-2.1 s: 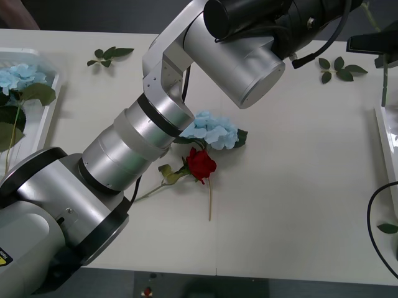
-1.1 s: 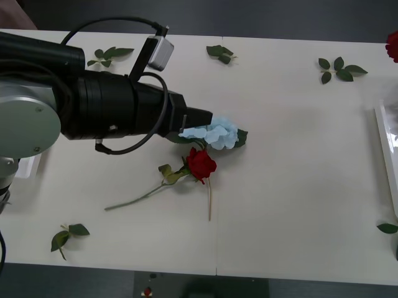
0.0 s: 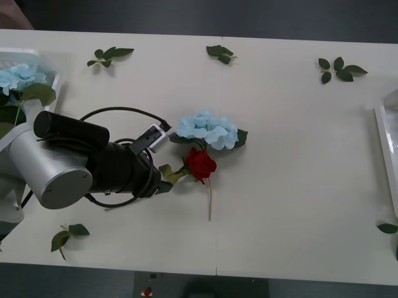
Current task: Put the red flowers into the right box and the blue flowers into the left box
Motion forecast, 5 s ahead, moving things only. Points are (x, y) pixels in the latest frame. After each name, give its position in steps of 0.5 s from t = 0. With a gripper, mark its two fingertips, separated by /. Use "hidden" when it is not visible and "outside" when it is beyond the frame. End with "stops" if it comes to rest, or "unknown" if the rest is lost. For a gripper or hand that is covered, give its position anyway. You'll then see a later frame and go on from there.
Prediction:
red rose: (172, 178) (172, 178) (172, 178) (172, 178) (172, 178) (172, 178) (172, 180) (186, 177) (214, 159) (274, 87) (305, 40)
left gripper: (161, 175)/(172, 187) (172, 171)/(184, 183) (173, 175)/(187, 189) (174, 177)/(188, 192) (175, 178)/(189, 194) (176, 178)/(184, 189) (177, 181)/(181, 184) (190, 176)/(193, 180) (216, 157)/(220, 161) (274, 82)/(280, 86) (296, 5)/(302, 7)
right gripper: outside outside outside outside outside (397, 120)/(384, 146) (390, 116)/(387, 151) (386, 103)/(385, 140) (380, 95)/(383, 133) (369, 91)/(379, 132) (363, 96)/(387, 114)

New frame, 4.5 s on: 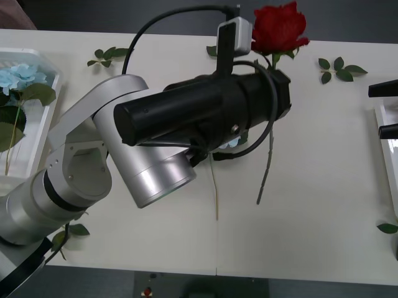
red rose: (274, 87) (305, 40) (320, 32) (320, 32) (320, 32) (322, 32) (322, 32) (331, 31) (358, 25) (378, 42) (386, 62)
left gripper: (274, 82)/(280, 86) (296, 5)/(302, 7) outside outside outside outside outside outside outside outside (240, 81)/(265, 88)
right gripper: (369, 91)/(379, 132) (363, 96)/(387, 114) (338, 82)/(368, 89) (323, 66)/(350, 77) (315, 54)/(341, 69) (319, 50)/(344, 66) (320, 50)/(345, 66) (327, 49)/(355, 64) (369, 62)/(384, 73) outside outside

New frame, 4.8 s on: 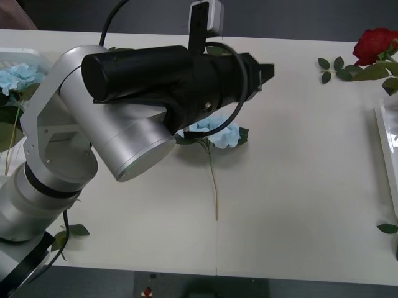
red rose: (386, 62) hidden hidden hidden hidden (394, 122) stops
blue hydrangea: (209, 151) (209, 151) (209, 151) (209, 151) (209, 151) (209, 151) (213, 150) (218, 149) (167, 117) (116, 86) (16, 78)
left gripper: (250, 62)/(274, 70) (226, 109)/(252, 116) (203, 156)/(230, 161) (201, 161)/(230, 167) (205, 157)/(235, 162) (206, 153)/(233, 157) (210, 153)/(225, 156) (215, 153)/(220, 155) (161, 117)/(167, 120) (108, 81)/(114, 84) outside
right gripper: outside outside outside outside outside outside outside (396, 99)/(379, 135) (381, 101)/(370, 140) (366, 102)/(361, 145) (365, 96)/(362, 143)

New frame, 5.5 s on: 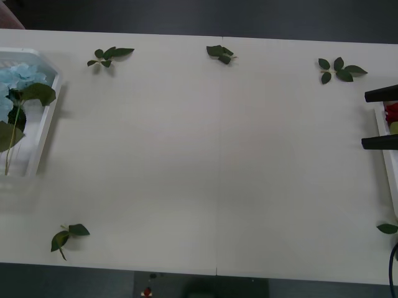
blue hydrangea: (3, 102) (4, 114) (9, 125) (19, 129) stops
left gripper: outside outside outside outside outside (50, 61)/(74, 58) (67, 72)/(88, 78) (95, 89)/(111, 111) (127, 103)/(140, 136) (147, 111)/(160, 148) (142, 115)/(153, 153)

